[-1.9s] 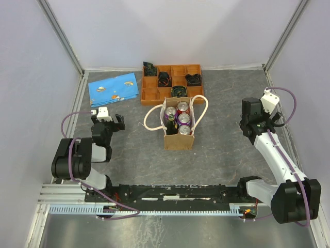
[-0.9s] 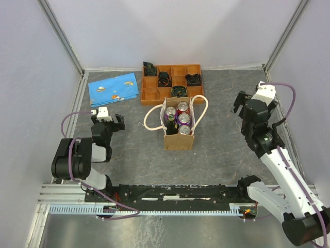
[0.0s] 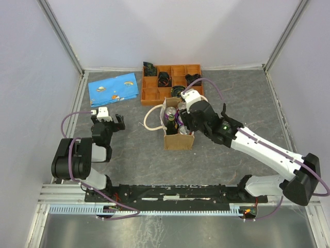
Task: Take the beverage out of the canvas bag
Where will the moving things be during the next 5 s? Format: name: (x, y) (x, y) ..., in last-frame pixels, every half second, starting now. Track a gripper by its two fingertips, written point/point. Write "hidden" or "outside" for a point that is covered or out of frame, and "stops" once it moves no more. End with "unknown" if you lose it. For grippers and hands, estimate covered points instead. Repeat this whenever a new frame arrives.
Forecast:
red cola can: (184, 133) (184, 133) (184, 133) hidden hidden hidden hidden hidden hidden (235, 111) (232, 114)
robot's right gripper: (184, 122)/(194, 116) (181, 129)/(192, 123) (176, 135)/(191, 126) (174, 136)/(188, 127) (175, 136)/(188, 128) (178, 136)/(188, 130) (179, 136)/(190, 129) (179, 118)/(192, 111) (198, 84)/(214, 80) (241, 83)/(256, 87) (229, 104)/(243, 107)

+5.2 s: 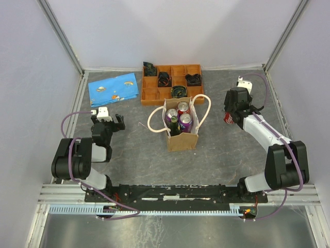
canvas bag: (181, 125) (181, 125) (181, 125) (181, 125) (181, 125) (180, 125) (173, 123) stops
purple soda can: (186, 123) (186, 123) (186, 123) (186, 123) (186, 123) (185, 123) (178, 123) stops
green glass bottle: (175, 128) (175, 128) (175, 128) (175, 128) (175, 128) (174, 127) (166, 126) (163, 126) stops
robot's right gripper: (228, 106)/(241, 109) (227, 111)/(240, 114) (223, 111)/(240, 114) (222, 109)/(236, 112) (212, 124)/(213, 124) (192, 132)/(194, 132) (183, 133)/(184, 133) (192, 127)/(204, 125) (192, 110)/(205, 104) (174, 115)/(184, 107) (174, 124)/(186, 114)

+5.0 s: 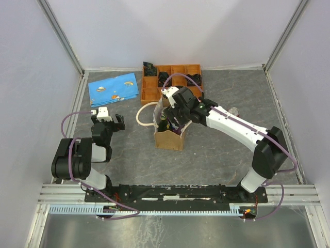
purple soda can: (176, 123) (176, 123) (176, 123) (176, 123) (179, 117) hidden hidden (214, 108) (213, 119) stops
robot's right gripper: (173, 123)/(185, 114) (174, 127)/(186, 117) (173, 127)/(183, 119) (174, 127)/(184, 119) (174, 119)/(185, 111) (184, 90)/(198, 82) (219, 77)/(236, 75) (211, 100)/(225, 98) (208, 115)/(220, 113) (206, 114)/(219, 113) (206, 113)/(223, 111)

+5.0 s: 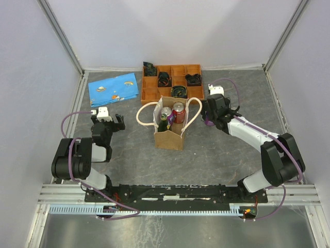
robot's right gripper: (205, 114)/(222, 112) (212, 83)/(233, 83) (187, 81)/(191, 79) (177, 99)/(177, 99) (171, 109)/(181, 104) (174, 109)/(185, 104) (173, 110)/(184, 104) (173, 109)/(184, 104) (173, 111)/(185, 106) (173, 112)/(185, 107) (175, 112)/(187, 106)

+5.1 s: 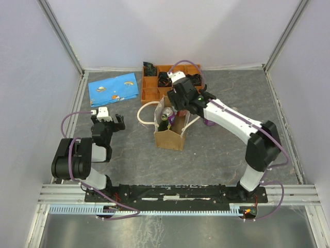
red cola can: (181, 107) (184, 97) hidden hidden hidden (227, 138) stops
robot's right gripper: (176, 105)/(188, 99) (194, 93)/(209, 87) (222, 111)/(238, 110) (222, 127)/(237, 126) (222, 131)/(236, 132) (222, 131)/(237, 134) (219, 113)/(239, 117) (189, 88)/(209, 85) (170, 102)/(186, 96) (163, 113)/(178, 106) (161, 114)/(176, 107)

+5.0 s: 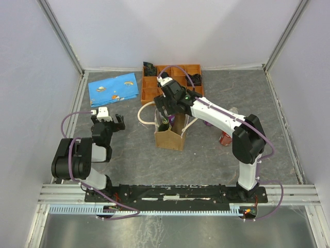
purple soda can: (168, 116) (168, 116) (168, 116) (168, 114) (170, 98) hidden hidden (210, 130) (208, 134) stops
robot's right gripper: (162, 114)/(177, 107) (160, 116)/(175, 109) (163, 117)/(174, 112) (163, 116)/(175, 111) (166, 90)/(180, 84) (205, 94)/(222, 91) (208, 118)/(223, 116) (204, 128)/(218, 127) (202, 130)/(215, 130) stops

